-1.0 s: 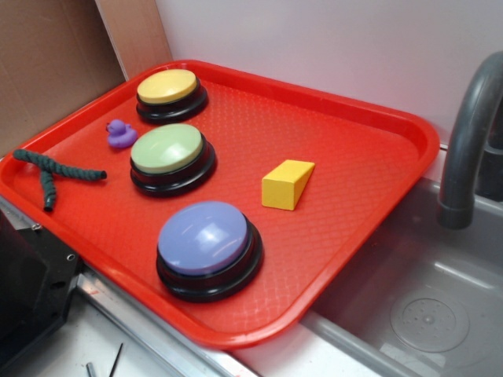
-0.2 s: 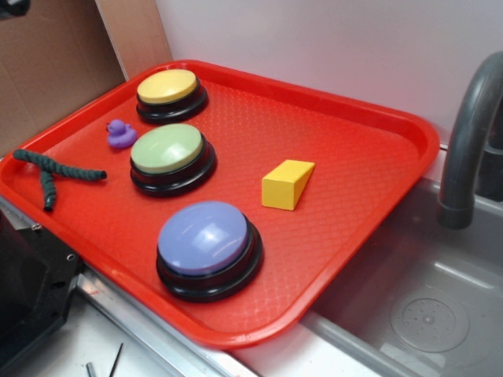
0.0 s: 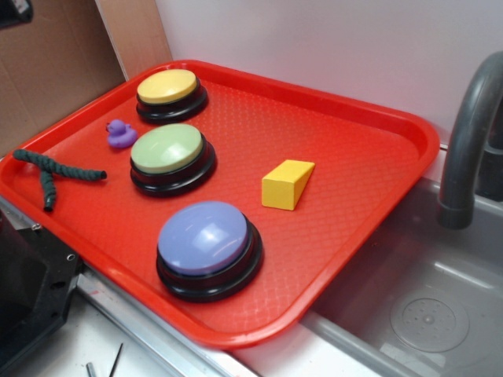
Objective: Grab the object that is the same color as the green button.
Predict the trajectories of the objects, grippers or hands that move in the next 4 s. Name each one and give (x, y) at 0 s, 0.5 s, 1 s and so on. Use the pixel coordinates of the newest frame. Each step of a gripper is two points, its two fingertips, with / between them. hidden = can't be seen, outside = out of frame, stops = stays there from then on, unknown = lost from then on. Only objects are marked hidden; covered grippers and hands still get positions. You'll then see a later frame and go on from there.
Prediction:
dark green rope: (55, 173) (55, 173) (55, 173) (60, 172) (63, 170) (63, 174) (50, 152) (35, 77) (16, 38)
robot's right gripper: outside/(18, 25) outside/(13, 83) (5, 162)/(57, 135) (26, 176)/(75, 149) (38, 175)/(84, 150) (51, 170)/(79, 157) (13, 141)/(35, 129) outside/(6, 24) outside

